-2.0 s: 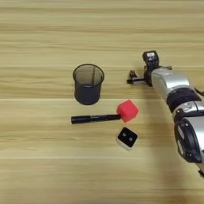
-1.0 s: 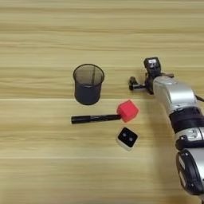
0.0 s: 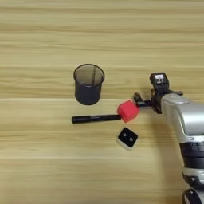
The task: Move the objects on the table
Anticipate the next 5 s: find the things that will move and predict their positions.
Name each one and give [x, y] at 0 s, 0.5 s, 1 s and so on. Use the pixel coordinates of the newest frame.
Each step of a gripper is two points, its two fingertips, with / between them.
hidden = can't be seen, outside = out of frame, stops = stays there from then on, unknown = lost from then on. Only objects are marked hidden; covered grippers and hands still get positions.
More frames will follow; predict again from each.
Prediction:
red cube: [128, 111] [128, 111] [128, 111] [128, 111] [128, 111] [128, 111] [128, 111] [128, 111] [128, 111] [128, 111] [123, 112]
white marker with black cap: [161, 102] [165, 111] [167, 115] [166, 114] [165, 112] [164, 110] [164, 108] [164, 109] [164, 109] [164, 109] [156, 109]
robot gripper: [136, 94]/[171, 91] [140, 95]/[175, 93] [140, 71]/[174, 70] [141, 47]/[173, 43] [149, 51]/[180, 43] [155, 48]/[187, 36] [171, 60]/[201, 46] [181, 76]/[202, 60] [183, 86]/[202, 68] [185, 93]/[202, 73] [169, 89]/[190, 68]

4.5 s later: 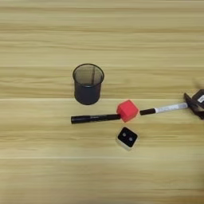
red cube: [128, 111] [123, 112] [119, 113] [118, 113] [118, 113] [118, 113] [118, 113] [119, 111] [119, 107] [119, 103] [115, 94]
white marker with black cap: [164, 109] [156, 109] [148, 109] [147, 109] [147, 109] [147, 109] [147, 109] [148, 108] [150, 107] [150, 106] [150, 105]
black marker: [96, 119] [92, 120] [88, 121] stops
robot gripper: [185, 93]/[202, 73] [169, 89]/[190, 68] [154, 85]/[176, 63] [145, 80]/[167, 58] [129, 79]/[147, 56] [112, 106]/[123, 79] [109, 121]/[118, 94] [109, 117]/[117, 96] [110, 113]/[117, 96] [109, 109]/[116, 92] [104, 100]/[112, 84]

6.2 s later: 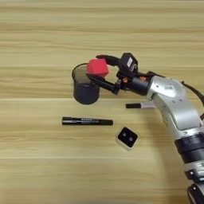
red cube: [97, 69] [86, 68] [72, 83] [53, 120] [64, 145] [65, 147] stops
robot gripper: [86, 74]/[96, 57] [74, 76]/[84, 55] [60, 93]/[67, 70] [45, 135]/[46, 109] [58, 161]/[54, 135] [58, 161]/[53, 127] [65, 152]/[62, 112] [86, 130]/[87, 91] [108, 128]/[108, 95] [115, 136]/[115, 104] [121, 144]/[119, 113]

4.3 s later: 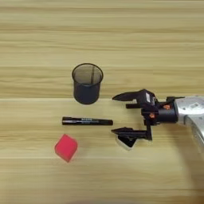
small black and white box: [127, 139] [127, 139] [127, 139] [127, 139] [126, 135] [124, 125] [118, 101] [109, 74] [99, 63] [80, 65] [62, 86]
robot gripper: [111, 131]/[112, 99] [121, 143]/[120, 111] [120, 146]/[118, 117] [118, 149]/[116, 123] [117, 147]/[115, 123] [114, 136]/[114, 114] [107, 110]/[110, 90] [96, 82]/[102, 62] [86, 69]/[93, 50] [66, 72]/[73, 52] [49, 96]/[54, 74]

